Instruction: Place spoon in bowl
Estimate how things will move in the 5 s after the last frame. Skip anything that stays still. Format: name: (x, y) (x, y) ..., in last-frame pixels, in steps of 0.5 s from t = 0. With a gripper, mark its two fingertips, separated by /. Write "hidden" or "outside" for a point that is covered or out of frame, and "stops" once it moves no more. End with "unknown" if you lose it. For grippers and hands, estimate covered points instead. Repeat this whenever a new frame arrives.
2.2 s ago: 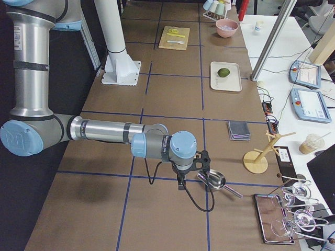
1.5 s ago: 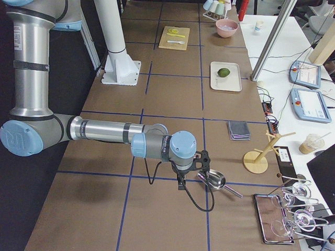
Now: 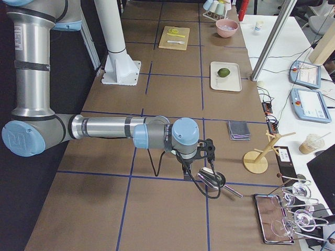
light green bowl: hidden (179, 146) (179, 146) (179, 146) (179, 146) (179, 146) (180, 142) (187, 118) (189, 90) (186, 75) (182, 68)
robot's right gripper: (186, 156)/(187, 175) (190, 143)/(190, 161) (185, 143)/(184, 159) (183, 144)/(182, 159) (180, 147)/(180, 161) (180, 149)/(179, 159) (179, 152)/(179, 153) (185, 129)/(185, 130) (189, 91)/(189, 91) (180, 76)/(180, 76) (179, 72)/(179, 72)

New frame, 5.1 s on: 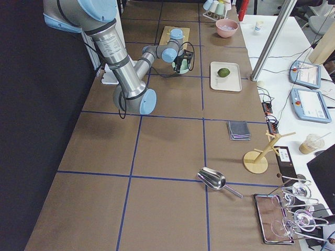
robot's left gripper: outside outside outside outside (185, 10)/(184, 14) (181, 26)/(180, 31) (180, 35)/(179, 40) (178, 38)/(178, 43) (177, 39)/(177, 43) stops
robot's right gripper: (179, 72)/(178, 73) (178, 75)/(178, 75) (178, 71)/(177, 75) (183, 65)/(179, 74) (188, 72)/(187, 82) (193, 84)/(194, 95) (196, 95)/(198, 107) stops

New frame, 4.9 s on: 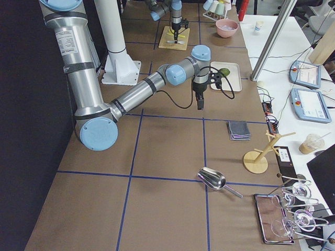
white spoon: (176, 42) (174, 39) (174, 45) (175, 58) hidden hidden hidden (175, 72) stops
robot's left gripper: (177, 42)/(176, 43) (174, 38)/(174, 39) (176, 39)/(176, 40) (175, 58)/(176, 59) (175, 65)/(175, 66) (175, 64)/(175, 66) (175, 59)/(176, 65) (179, 43)/(179, 49) (191, 21)/(189, 26) (196, 3)/(194, 8) outside
robot's right gripper: (197, 97)/(200, 109) (197, 96)/(200, 109) (198, 97)/(200, 110) (197, 98)/(199, 111) (197, 98)/(199, 111) (198, 98)/(199, 111) (198, 98)/(200, 111) (197, 109)/(200, 122) (189, 133)/(193, 149) (178, 154)/(182, 172) (182, 155)/(184, 173)

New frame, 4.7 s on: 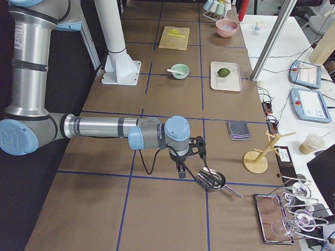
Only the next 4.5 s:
robot's left gripper: outside/(194, 3) outside outside stops

